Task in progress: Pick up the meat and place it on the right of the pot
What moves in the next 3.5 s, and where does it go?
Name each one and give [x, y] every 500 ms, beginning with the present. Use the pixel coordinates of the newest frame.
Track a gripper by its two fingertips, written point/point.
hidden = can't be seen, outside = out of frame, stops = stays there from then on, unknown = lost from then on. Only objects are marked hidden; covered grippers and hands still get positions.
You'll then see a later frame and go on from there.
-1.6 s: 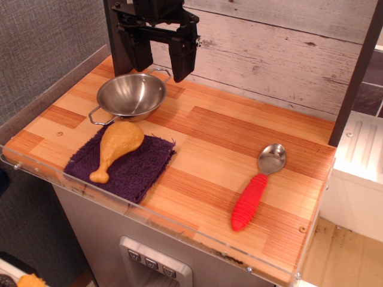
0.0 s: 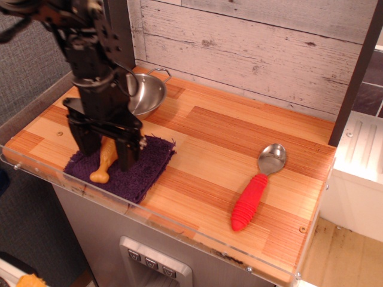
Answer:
orange toy chicken drumstick: [118, 146] [129, 146] [155, 130] [200, 101] [225, 105] [250, 109] [255, 109] [254, 109]
black robot gripper: [90, 154]/[127, 169] [99, 160]/[123, 171] [124, 148]/[141, 157] [169, 118]/[186, 128] [195, 123]/[213, 132] [222, 129]/[240, 137] [208, 107]/[237, 118] [190, 84]/[228, 98]

